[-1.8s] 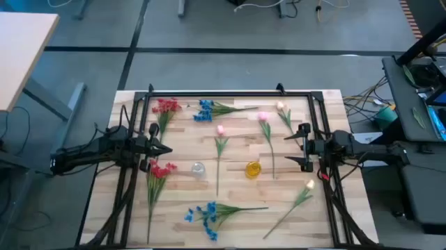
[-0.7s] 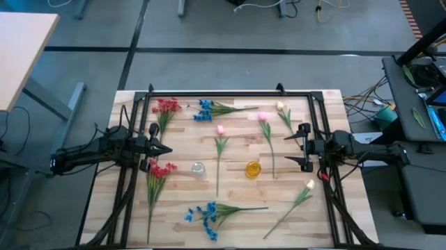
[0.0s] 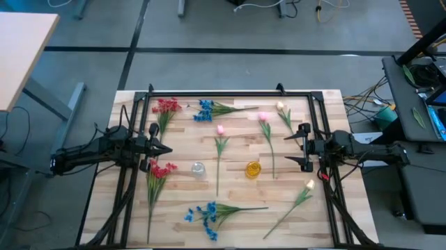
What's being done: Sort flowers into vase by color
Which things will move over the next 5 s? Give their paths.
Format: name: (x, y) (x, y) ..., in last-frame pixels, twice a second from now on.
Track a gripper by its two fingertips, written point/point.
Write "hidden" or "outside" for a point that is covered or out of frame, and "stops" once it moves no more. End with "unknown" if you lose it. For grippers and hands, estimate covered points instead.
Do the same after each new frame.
pink tulip: (268, 140) (268, 140) (268, 140) (268, 140) (268, 140) (268, 140) (268, 140) (268, 140) (268, 140) (269, 137) (265, 127)
robot's left gripper: (172, 151)/(172, 151) (172, 151)/(172, 151) (157, 139)/(157, 139) (171, 127)/(171, 127) (183, 130)/(183, 130) (182, 122)/(182, 122) (186, 130)/(186, 130) (184, 131)/(184, 131) (186, 130)/(186, 130) (188, 132)/(188, 132) (190, 133)/(190, 133)
robot's right gripper: (283, 158)/(282, 141) (283, 157)/(282, 140) (283, 135)/(283, 128) (281, 131)/(283, 126) (279, 129)/(290, 125) (273, 120)/(286, 116) (268, 132)/(279, 125) (260, 129)/(270, 122) (264, 130)/(269, 127) (266, 129)/(266, 129) (257, 114)/(257, 114)

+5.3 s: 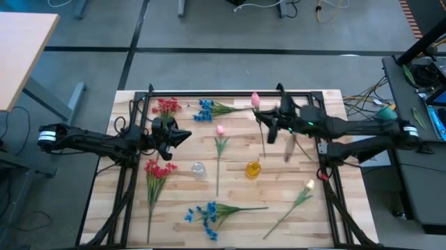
pink tulip: (259, 119) (271, 121) (270, 128) (266, 135) (263, 141) (261, 145) (260, 151) (259, 147) (259, 143) stops
robot's left gripper: (192, 134)/(192, 134) (194, 135)/(194, 135) (194, 133)/(194, 133) (194, 132)/(194, 132) (194, 132)/(194, 132) (194, 132)/(194, 132) (194, 132)/(194, 132) (194, 132)/(194, 132) (194, 131)/(194, 131) (200, 136)/(200, 136) (189, 151)/(189, 151)
robot's right gripper: (255, 113)/(255, 113) (272, 114)/(272, 114) (270, 127)/(270, 127) (261, 135)/(261, 135) (260, 137)/(260, 137) (258, 142)/(258, 138) (259, 150)/(259, 138) (266, 150)/(269, 139) (277, 150)/(282, 140) (287, 162)/(293, 154) (291, 166)/(297, 158)

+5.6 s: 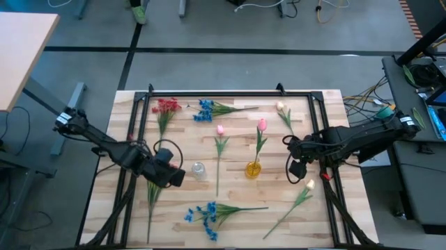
red flower bunch: (156, 190) (156, 190) (157, 191) (157, 191) (162, 182) (174, 160) (186, 138) (198, 144) (183, 139) stops
robot's left gripper: (176, 177)/(176, 177) (156, 192)/(159, 193) (146, 195)/(158, 199) (149, 193)/(159, 196) (155, 195)/(156, 195) (166, 175)/(166, 175) (189, 141)/(189, 141) (205, 151)/(205, 151) (191, 145)/(191, 145) (187, 145)/(187, 145) (190, 148)/(191, 149)

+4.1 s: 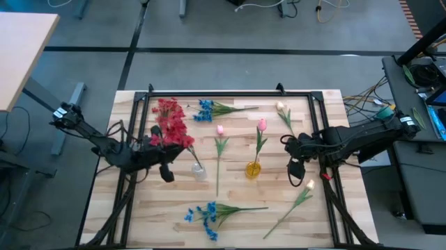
red flower bunch: (177, 136) (178, 136) (181, 138) (189, 146) (191, 152) (191, 150) stops
robot's left gripper: (188, 144)/(188, 144) (187, 145)/(187, 145) (191, 147)/(191, 149) (189, 144)/(193, 153) (185, 148)/(189, 159) (166, 140)/(173, 149) (164, 136)/(170, 144) stops
robot's right gripper: (288, 166)/(291, 156) (287, 166)/(291, 156) (287, 166)/(291, 156) (287, 166)/(291, 156) (287, 166)/(291, 156) (285, 146)/(292, 139) (287, 126)/(296, 121) (285, 125)/(293, 121) (285, 124)/(293, 120) (284, 122)/(291, 119) (284, 123)/(288, 121)

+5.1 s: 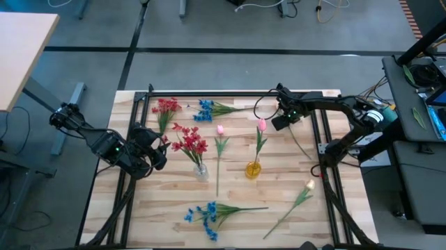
cream tulip: (291, 128) (289, 122) (290, 105) (306, 116) (305, 128) (289, 134) (272, 138) (268, 140) (261, 147) stops
robot's left gripper: (164, 135)/(170, 143) (164, 135)/(171, 143) (164, 135)/(171, 143) (165, 136)/(171, 143) (165, 135)/(172, 142) (165, 134)/(172, 141) (166, 134)/(172, 142) (166, 134)/(172, 142) (165, 134)/(172, 142) (167, 137)/(174, 144) (157, 144)/(166, 148)
robot's right gripper: (285, 122)/(287, 121) (283, 114)/(283, 114) (286, 101)/(287, 101) (295, 118)/(295, 118) (294, 132)/(294, 132) (278, 138)/(278, 138) (267, 139)/(267, 139) (264, 142)/(264, 140) (259, 150)/(257, 143) (263, 149)/(263, 141) (275, 149)/(275, 142)

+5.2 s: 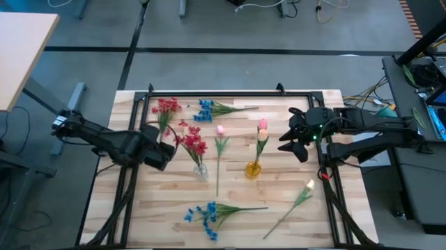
red flower bunch: (164, 119) (164, 119) (164, 119) (164, 119) (165, 119) (166, 119) (164, 111) (161, 90) (169, 69) (174, 97) (175, 120)
robot's left gripper: (153, 141)/(163, 144) (153, 130)/(162, 134) (151, 130)/(160, 133) (153, 130)/(161, 133) (155, 129)/(164, 132) (159, 131)/(163, 132) (162, 130)/(162, 130) (157, 108)/(157, 108) (168, 93)/(168, 93) (174, 119)/(174, 119) (192, 145)/(192, 145)
robot's right gripper: (278, 149)/(279, 141) (279, 149)/(280, 141) (279, 148)/(280, 141) (279, 148)/(280, 141) (279, 148)/(280, 141) (279, 148)/(280, 141) (279, 148)/(280, 141) (279, 148)/(280, 141) (278, 148)/(279, 140) (272, 142)/(271, 133) (268, 128)/(265, 116)

